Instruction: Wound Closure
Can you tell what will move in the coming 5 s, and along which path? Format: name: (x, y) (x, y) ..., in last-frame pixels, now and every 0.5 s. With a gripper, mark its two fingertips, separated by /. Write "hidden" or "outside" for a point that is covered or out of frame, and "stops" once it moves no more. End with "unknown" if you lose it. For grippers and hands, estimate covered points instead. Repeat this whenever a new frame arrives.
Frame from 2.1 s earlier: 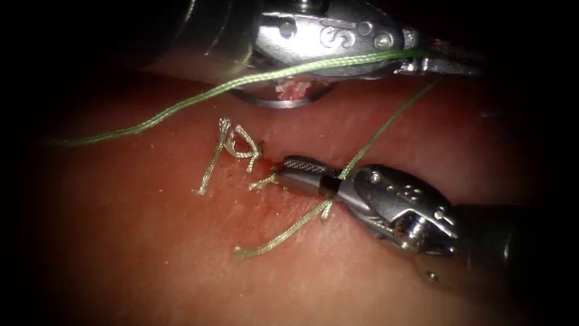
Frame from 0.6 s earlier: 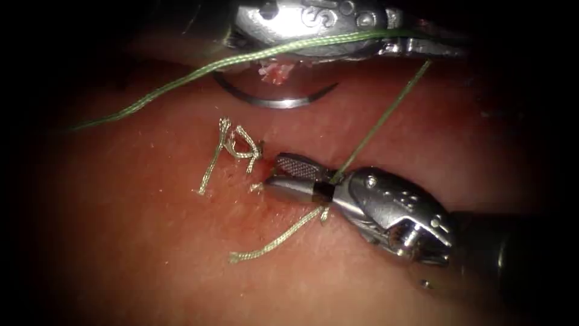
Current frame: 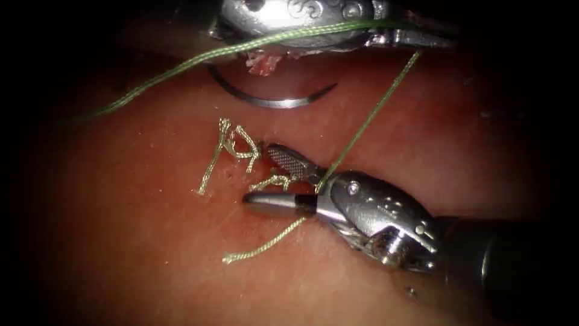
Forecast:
long green suture thread: (312, 32) (309, 16) (298, 19) (274, 50) (249, 136) (223, 236) (220, 235) (217, 233) (215, 234) (215, 231) (215, 227)
short green suture tail: (270, 245) (270, 243) (270, 242) (270, 242) (270, 241) (270, 241) (270, 241) (270, 241) (270, 242) (270, 242) (278, 216)
left gripper: (459, 32)/(455, 44) (452, 19)/(449, 30) (448, 12)/(445, 22) outside outside (249, 18)/(250, 83) (253, 94)/(252, 154) (256, 171)/(255, 225) (259, 235)/(255, 278) (255, 242)/(252, 274) (272, 212)/(270, 229)
right gripper: (269, 149)/(244, 198) (275, 151)/(251, 202) (303, 153)/(280, 207) (364, 157)/(343, 213) (395, 158)/(375, 214) (418, 158)/(400, 213) (415, 160)/(397, 215) (412, 163)/(395, 218) (408, 166)/(391, 220) (406, 167)/(388, 222) (398, 170)/(380, 224)

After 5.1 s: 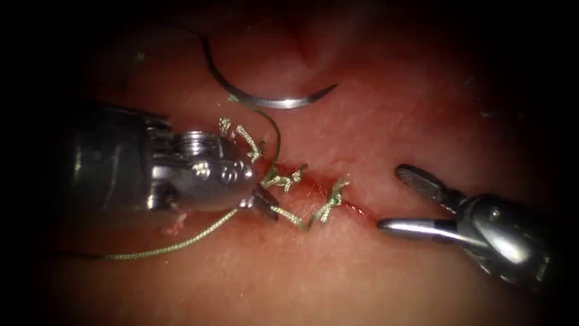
short green suture tail: (280, 210) (291, 190) (287, 200) (283, 209) (282, 217) (281, 215) (279, 214) (280, 216) (282, 222) stops
left gripper: (277, 205)/(275, 218) (283, 185)/(283, 197) (284, 197)/(282, 208) (286, 208)/(283, 219) (290, 215)/(286, 227) (285, 214)/(281, 226) (280, 213)/(277, 225) (280, 215)/(276, 227) (284, 221)/(280, 233) stops
right gripper: (396, 170)/(378, 225) (335, 189)/(318, 251) (304, 176)/(285, 234) (278, 172)/(263, 222) (264, 177)/(256, 218) (271, 172)/(259, 220) (279, 166)/(262, 222) (270, 164)/(256, 219) (253, 174)/(250, 210) (254, 174)/(251, 202) (253, 165)/(246, 217)

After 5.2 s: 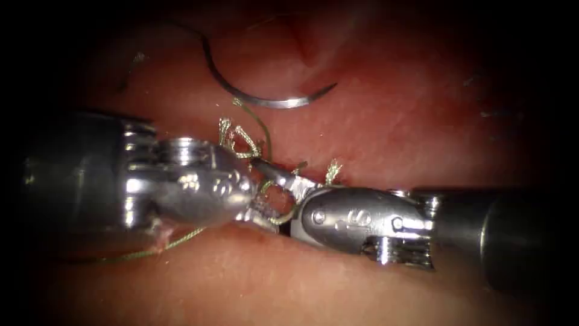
long green suture thread: (206, 228) (206, 225) (206, 227) (206, 227) (206, 224) (203, 223) (203, 233) (203, 241) stops
short green suture tail: (279, 221) (269, 207) (274, 214) (278, 221) (276, 223) (266, 217) (216, 160) (177, 106) (181, 63) (187, 89) (189, 108)
left gripper: (280, 220)/(276, 232) (262, 207)/(259, 219) (271, 214)/(267, 227) (277, 219)/(272, 232) (275, 223)/(271, 236) (264, 216)/(261, 228) (206, 160)/(202, 172) (162, 107)/(158, 127) (177, 65)/(168, 122) (180, 92)/(169, 153) (147, 86)/(137, 150)
right gripper: (252, 161)/(243, 223) (280, 168)/(260, 227) (269, 161)/(254, 223) (254, 162)/(246, 215) (253, 182)/(251, 194) (256, 188)/(254, 198) (273, 181)/(260, 222) (310, 171)/(288, 238) (430, 150)/(404, 222) (437, 147)/(413, 215) (440, 147)/(417, 214)

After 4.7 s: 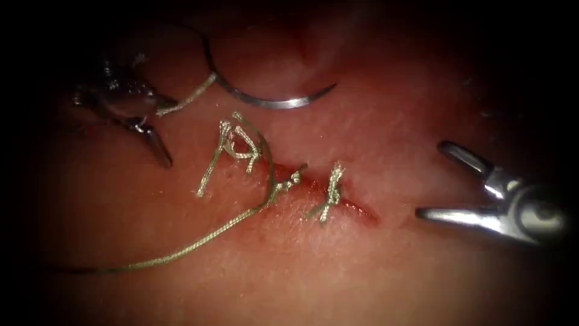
short green suture tail: (190, 99) (189, 114) stops
left gripper: (181, 103)/(169, 165) (124, 75)/(116, 140) (150, 62)/(144, 149) (229, 191)/(221, 282) (237, 199)/(234, 288) (232, 194)/(229, 278) (189, 219)/(186, 280) (136, 251)/(134, 283) (103, 247)/(72, 321) (247, 102)/(222, 254) (241, 81)/(232, 171)
right gripper: (441, 146)/(417, 213) (440, 148)/(416, 215) (440, 149)/(416, 216) (432, 151)/(409, 218) (421, 155)/(398, 222) (412, 158)/(388, 225) (409, 159)/(385, 226) (407, 159)/(383, 226) (404, 159)/(381, 226) (404, 157)/(380, 225) (408, 145)/(384, 215)

